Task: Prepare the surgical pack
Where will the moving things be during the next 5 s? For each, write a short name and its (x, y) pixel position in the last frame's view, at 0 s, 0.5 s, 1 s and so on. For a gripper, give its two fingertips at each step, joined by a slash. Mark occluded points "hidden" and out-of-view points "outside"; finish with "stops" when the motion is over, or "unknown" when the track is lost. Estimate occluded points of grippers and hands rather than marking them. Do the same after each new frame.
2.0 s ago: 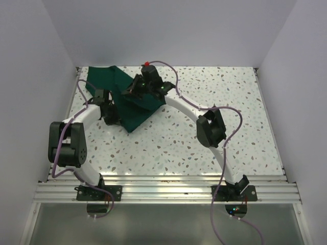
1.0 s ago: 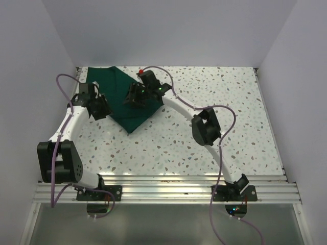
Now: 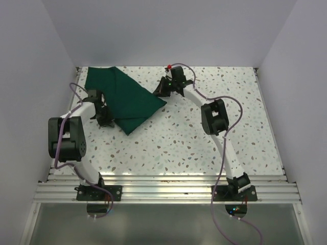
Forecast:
dark green surgical cloth: (123, 99) (129, 102) (142, 110) (148, 116) stops
left gripper: (112, 127)/(114, 125) (114, 128)/(117, 125) (117, 133)/(119, 130) (111, 133)/(118, 131) (117, 124)/(123, 121) (120, 129)/(126, 126) (124, 124)/(127, 122) (127, 114)/(129, 112) (125, 118)/(128, 116) (125, 121)/(128, 119) (126, 122)/(128, 120)
right gripper: (153, 94)/(155, 96) (159, 104)/(162, 106) (168, 122)/(170, 125) (176, 131)/(179, 132) (174, 131)/(176, 133) (171, 132)/(174, 134) (170, 131)/(173, 133) (169, 130)/(172, 132) (165, 126)/(168, 127) (158, 120)/(160, 121) (151, 114)/(154, 116)

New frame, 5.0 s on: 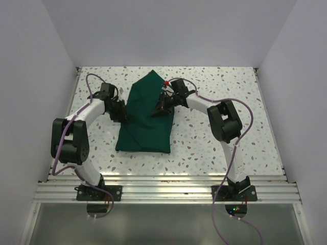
left gripper: (125, 123)/(128, 121) (131, 115)/(134, 113) (137, 107)/(141, 106) (136, 107)/(139, 106) (133, 106)/(136, 104) (136, 97)/(139, 96) (130, 82)/(135, 77) (126, 88)/(133, 83) (132, 89)/(137, 85) (132, 88)/(133, 87) (125, 90)/(126, 89)
right gripper: (151, 114)/(154, 116) (152, 113)/(155, 114) (153, 111)/(155, 113) (162, 105)/(164, 107) (162, 102)/(165, 104) (162, 94)/(165, 96) (166, 80)/(169, 84) (171, 82)/(176, 88) (165, 87)/(171, 91) (167, 88)/(169, 90) (167, 90)/(169, 92)

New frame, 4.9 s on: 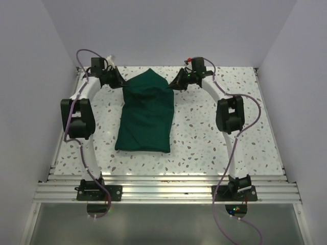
dark green surgical cloth: (146, 113) (145, 120) (145, 127) (143, 135) (143, 136) (143, 136) (143, 136) (143, 139) (142, 142) (142, 142) (146, 141)
left gripper: (126, 86)/(128, 85) (122, 100)/(124, 98) (120, 113)/(121, 111) (118, 131)/(120, 129) (113, 135)/(119, 132) (109, 136)/(117, 132) (108, 136)/(116, 132) (107, 129)/(114, 125) (111, 122)/(117, 119) (115, 134)/(118, 132) (118, 143)/(121, 141)
right gripper: (168, 86)/(170, 88) (165, 98)/(167, 100) (164, 111)/(166, 113) (165, 134)/(170, 136) (155, 117)/(164, 118) (146, 115)/(156, 116) (141, 115)/(145, 116) (143, 140)/(148, 140) (151, 148)/(156, 149) (160, 132)/(164, 133) (170, 136)/(173, 138)

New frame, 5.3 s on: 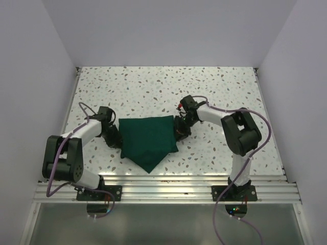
dark green surgical cloth: (148, 141) (149, 134) (150, 128) (150, 126) (150, 126) (149, 125) (149, 124) (149, 124) (147, 124) stops
left gripper: (120, 148)/(122, 145) (131, 140)/(135, 138) (143, 131)/(148, 130) (168, 137)/(173, 133) (167, 141)/(171, 138) (163, 141)/(167, 139) (163, 138)/(167, 136) (161, 136)/(164, 134) (158, 135)/(161, 133) (158, 137)/(161, 135) (158, 139)/(161, 137)
right gripper: (175, 139)/(178, 141) (180, 133)/(188, 136) (185, 126)/(198, 132) (188, 135)/(203, 141) (185, 142)/(198, 147) (177, 142)/(188, 146) (170, 135)/(175, 138) (166, 129)/(169, 133) (165, 125)/(168, 129) (167, 122)/(170, 126) (171, 117)/(173, 119)

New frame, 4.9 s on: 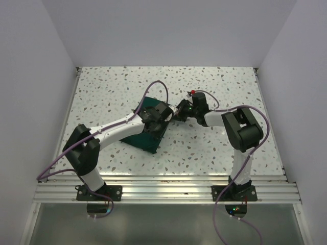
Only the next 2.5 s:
dark green surgical cloth: (147, 125) (146, 126) (146, 126) (149, 126) (145, 112) (143, 110)
left gripper: (158, 139)/(161, 137) (156, 138)/(159, 136) (160, 138)/(163, 137) (159, 148)/(163, 147) (152, 134)/(157, 133) (148, 146)/(158, 145)
right gripper: (171, 117)/(173, 119) (170, 117)/(173, 119) (173, 112)/(175, 114) (167, 120)/(170, 123) (165, 110)/(168, 113) (172, 123)/(184, 126)

